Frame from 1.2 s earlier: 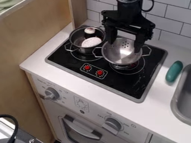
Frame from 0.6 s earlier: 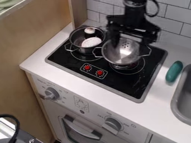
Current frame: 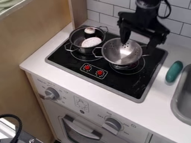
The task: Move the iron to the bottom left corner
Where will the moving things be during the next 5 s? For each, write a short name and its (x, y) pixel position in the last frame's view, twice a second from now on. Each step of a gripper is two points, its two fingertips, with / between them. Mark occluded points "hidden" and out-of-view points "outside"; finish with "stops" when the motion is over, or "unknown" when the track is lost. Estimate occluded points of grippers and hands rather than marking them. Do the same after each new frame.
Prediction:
steel colander: (122, 53) (122, 53) (122, 53) (122, 53) (120, 53) (116, 54) (111, 50) (99, 39) (71, 38) (61, 46) (56, 50)
black robot gripper: (124, 44)/(149, 54) (121, 49)/(144, 61) (118, 54)/(139, 67) (115, 61)/(134, 74) (119, 63)/(127, 69) (121, 62)/(127, 67) (120, 55)/(124, 60) (107, 43)/(111, 48) (78, 43)/(81, 48) (65, 52)/(68, 57) (59, 56)/(62, 61)

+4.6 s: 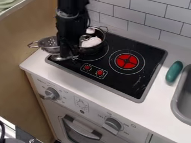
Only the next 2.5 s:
steel colander: (59, 47) (55, 51) (50, 54) (52, 57) (51, 58) (51, 58)
black robot gripper: (62, 53)/(65, 58) (58, 57)/(61, 61) (53, 60)/(56, 64) (52, 58)/(59, 69) (56, 55)/(65, 70) (62, 50)/(72, 68)

